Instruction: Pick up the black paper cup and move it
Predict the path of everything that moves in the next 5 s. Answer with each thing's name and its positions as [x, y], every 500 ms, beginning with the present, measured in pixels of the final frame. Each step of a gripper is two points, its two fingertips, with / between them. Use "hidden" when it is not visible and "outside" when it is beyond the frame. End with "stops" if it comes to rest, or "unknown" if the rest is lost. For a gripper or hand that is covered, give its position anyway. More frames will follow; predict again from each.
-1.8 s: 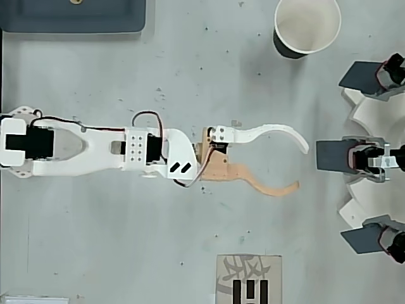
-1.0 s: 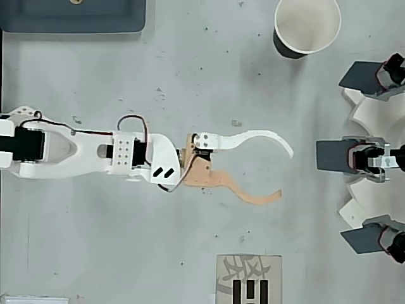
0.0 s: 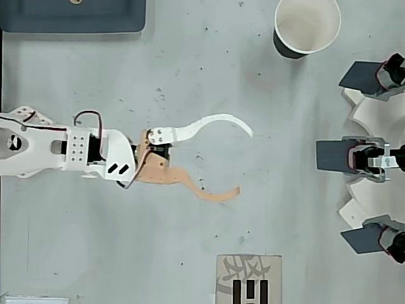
gripper: [224, 166]/[226, 146] [205, 164]/[208, 131] [194, 133]/[191, 85] [199, 106]/[187, 49] [237, 90]/[224, 34] [267, 76]/[252, 21] [297, 60]/[281, 7] [311, 48]/outside [310, 40]/outside [313, 37]/outside [312, 29]/outside

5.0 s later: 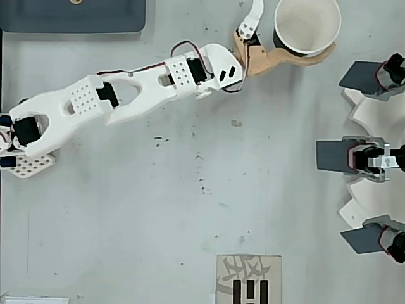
black paper cup with white interior: [304, 25] [304, 25] [304, 25] [296, 31] [288, 36] [280, 41] [258, 58] [239, 76] [227, 100] [224, 130] [233, 151]
gripper: [312, 29]/outside [313, 29]/outside [313, 29]/[306, 9] [313, 29]/[309, 17] [307, 31]/[303, 20] [285, 45]/[281, 34] [260, 62]/[256, 52] [244, 82]/[241, 71] [234, 105]/[232, 94] [231, 140]/[231, 129] [237, 158]/[237, 147]

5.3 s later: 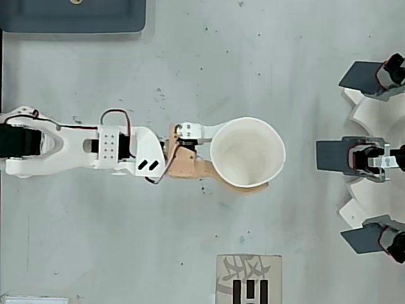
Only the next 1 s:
black paper cup with white interior: [246, 153] [266, 158] [272, 161]
gripper: [252, 159]/[252, 147] [272, 165]/[273, 154] [277, 167]/[277, 156]

